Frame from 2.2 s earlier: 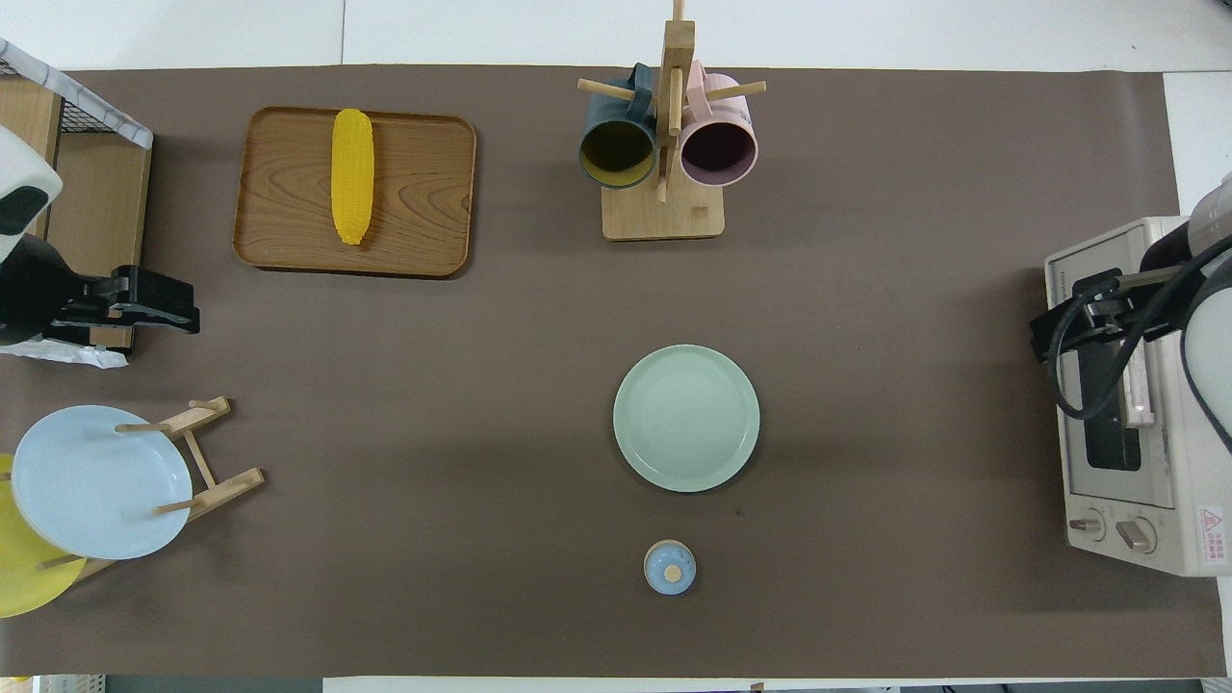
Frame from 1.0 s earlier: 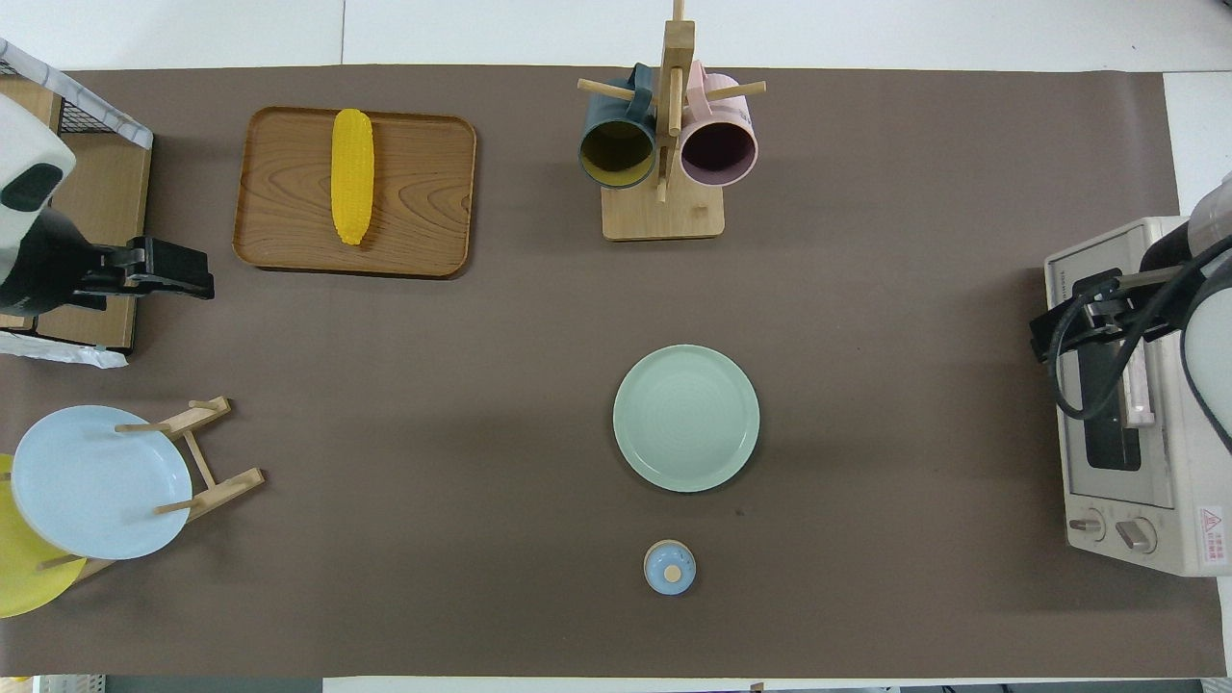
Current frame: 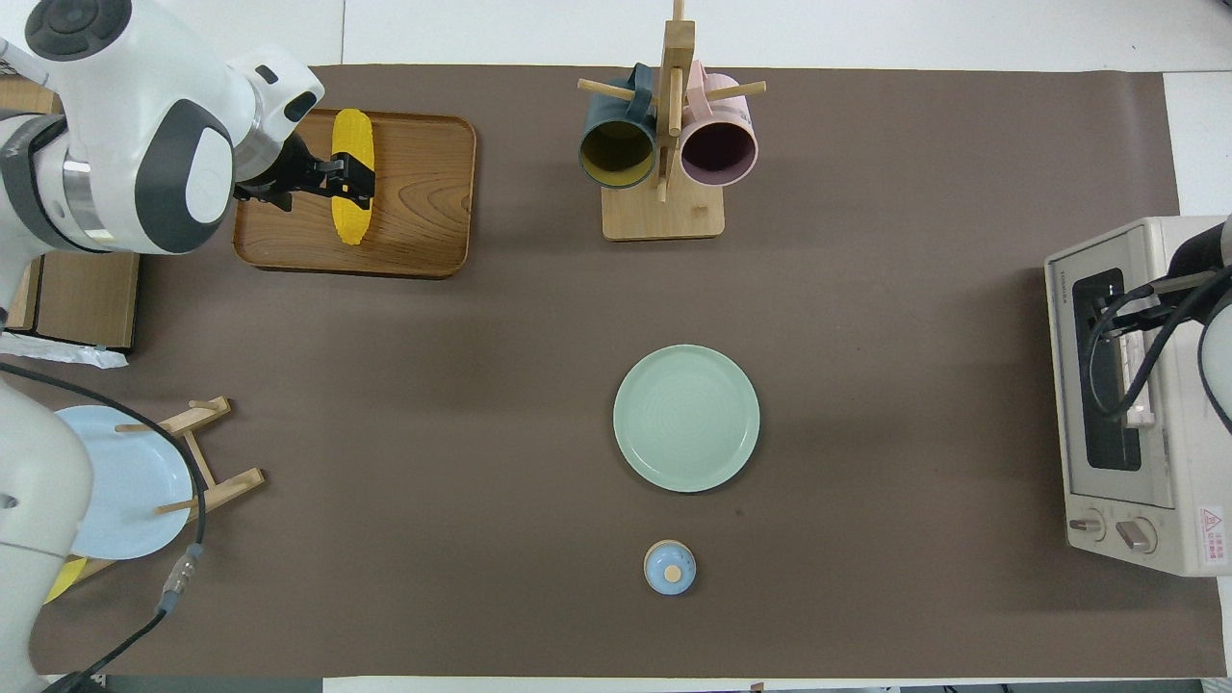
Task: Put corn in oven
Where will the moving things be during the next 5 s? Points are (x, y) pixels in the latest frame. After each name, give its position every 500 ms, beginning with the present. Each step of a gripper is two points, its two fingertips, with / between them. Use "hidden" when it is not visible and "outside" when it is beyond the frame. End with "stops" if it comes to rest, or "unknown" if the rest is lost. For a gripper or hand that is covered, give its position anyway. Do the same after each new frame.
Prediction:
yellow corn cob: (352, 175) (352, 175) (352, 175) (352, 175) (352, 175) (349, 173) (343, 170) (310, 175) (340, 213) (491, 333) (574, 390)
toaster oven door with glass window: (1111, 368) (1111, 368) (1111, 368) (1111, 368) (1111, 368) (1101, 368) (1082, 368) (1057, 370) (1039, 372) (1009, 376) (1004, 377)
robot's left gripper: (361, 196)/(289, 198) (353, 166)/(286, 163) (378, 172)/(315, 168) (382, 172)/(320, 168) (382, 169)/(320, 165) (374, 170)/(337, 168) (362, 157)/(323, 157) (338, 174)/(294, 174) (407, 242)/(361, 243) (523, 319)/(477, 321) (604, 369)/(558, 370)
robot's right gripper: (1112, 325)/(1096, 329) (1111, 331)/(1110, 331) (1154, 348)/(1153, 348) (1145, 357)/(1145, 357) (1141, 361)/(1141, 362) (1123, 361)/(1122, 361) (1077, 362)/(1076, 362) (1029, 362)/(1028, 362) (975, 361)/(974, 362) (940, 365)/(940, 365) (928, 368)/(928, 368)

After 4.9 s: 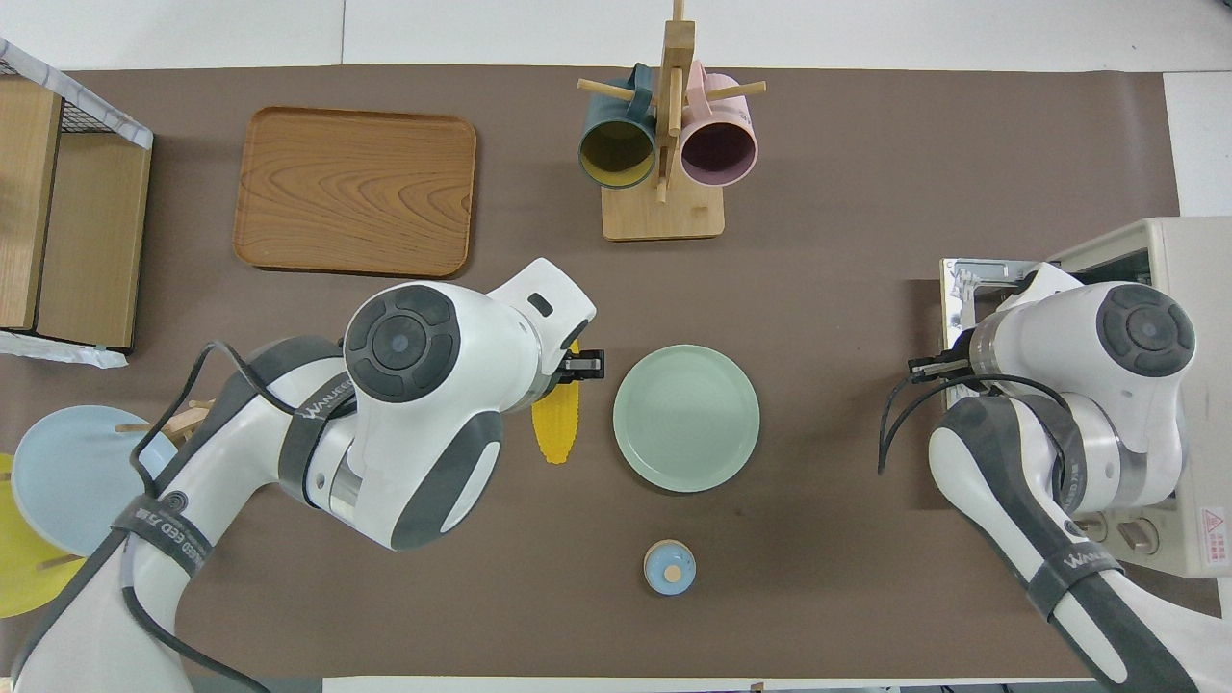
yellow corn cob: (556, 385) (615, 401) (657, 414) (671, 417) stops
robot's left gripper: (580, 364)/(535, 364) (659, 387)/(615, 387) (687, 398)/(645, 398) (698, 398)/(657, 397) (699, 397)/(659, 396) (712, 398)/(644, 397) (676, 377)/(603, 379) (531, 308)/(451, 316) (346, 255)/(262, 268) (228, 273)/(132, 278) (209, 320)/(107, 324)
robot's right gripper: (931, 368)/(931, 368) (926, 368)/(926, 369) (926, 370)/(925, 370) (920, 386)/(920, 386) (917, 374)/(916, 374) (954, 354)/(930, 358) (998, 353)/(921, 363) (945, 356)/(865, 375) (774, 405)/(686, 415) (648, 410)/(574, 429) (620, 415)/(582, 426)

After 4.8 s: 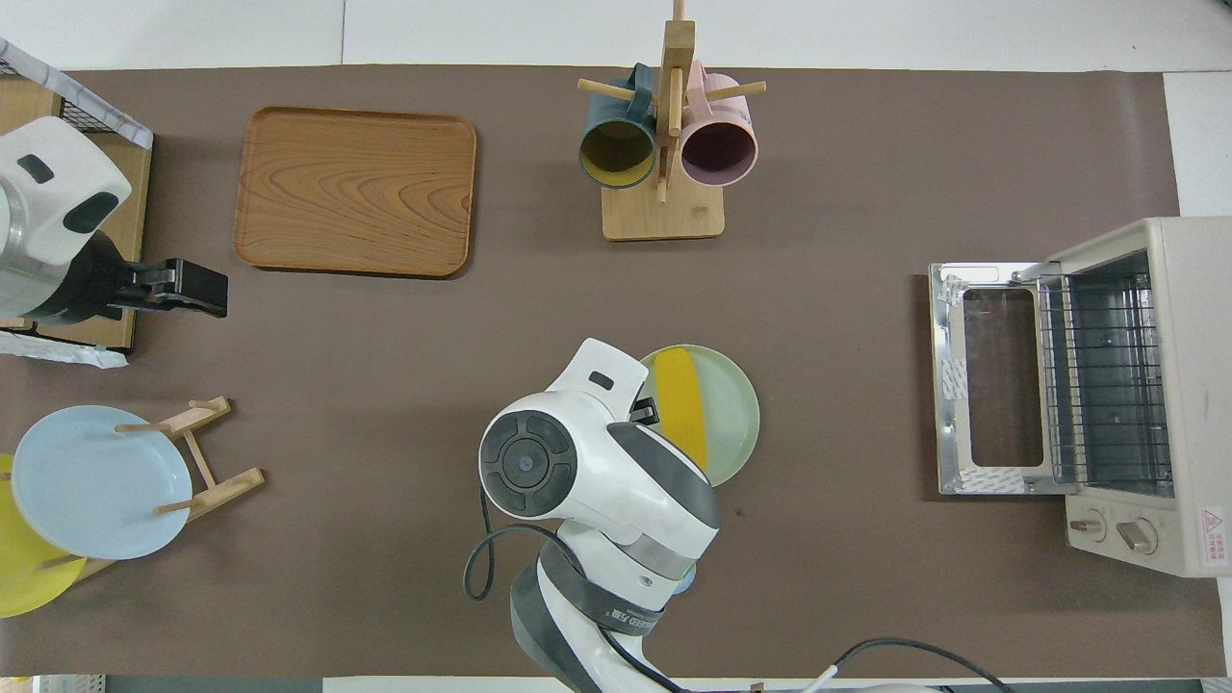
yellow corn cob: (680, 418) (680, 418) (679, 418) (698, 407) (750, 375) (894, 339) hidden hidden hidden hidden hidden
pale green plate: (685, 418) (685, 418) (685, 418) (704, 407) (747, 379) (887, 347) hidden hidden hidden hidden hidden
robot's left gripper: (214, 304)/(114, 307) (216, 322)/(115, 327) (230, 309)/(132, 318) (235, 310)/(138, 318) (238, 310)/(141, 318) (237, 310)/(140, 318) stops
robot's right gripper: (629, 412)/(575, 428) (622, 421)/(592, 430) (624, 433)/(605, 439) (627, 435)/(625, 435) (688, 393)/(686, 394) (811, 357)/(809, 358) (958, 378)/(956, 379) (1012, 389)/(1010, 389) (1042, 392)/(1039, 392) (1040, 399)/(1024, 402) (1042, 395)/(1021, 399)

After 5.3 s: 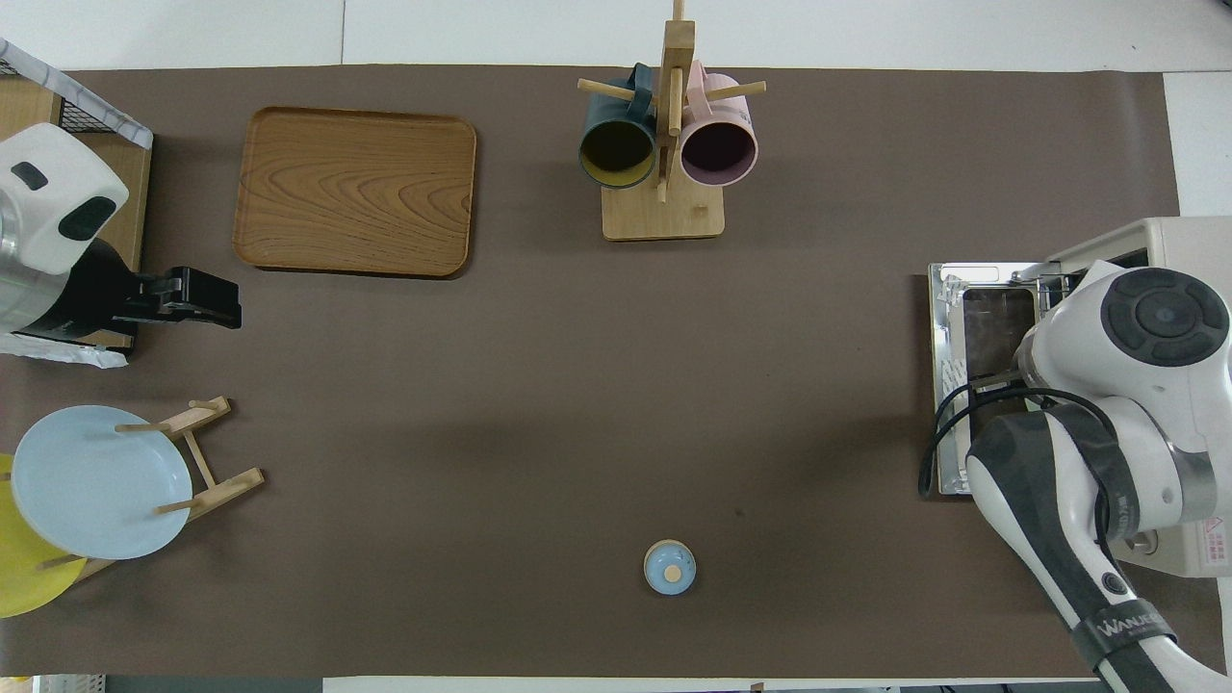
toaster oven door with glass window: (999, 377) (999, 377) (999, 377) (999, 377) (999, 377) (1001, 377) (1022, 374) (1055, 371) (1088, 368) (1111, 368) (1111, 368)
robot's right gripper: (1026, 384)/(1006, 388) (922, 400)/(922, 400) (912, 425)/(911, 425) (914, 435)/(913, 435) (926, 439)/(925, 439) (928, 438)/(927, 438) (967, 415)/(966, 416) (1040, 401)/(1040, 401) (1139, 393)/(1138, 393) (1149, 391)/(1148, 391) (1167, 376)/(1164, 377)

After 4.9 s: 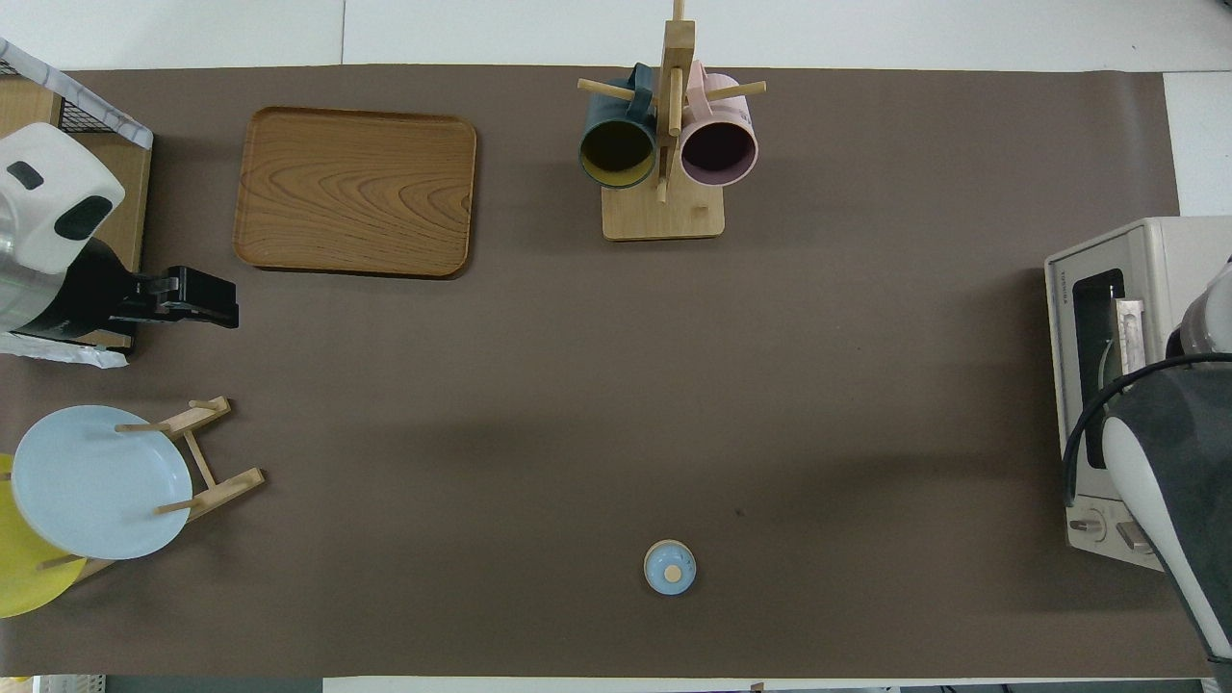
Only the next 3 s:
robot's right gripper: (1170, 381)/(1169, 382) (1124, 342)/(1061, 363) (1107, 344)/(1011, 365) (1099, 335)/(1001, 352) (1135, 318)/(1033, 329) (1152, 318)/(1049, 328) unknown

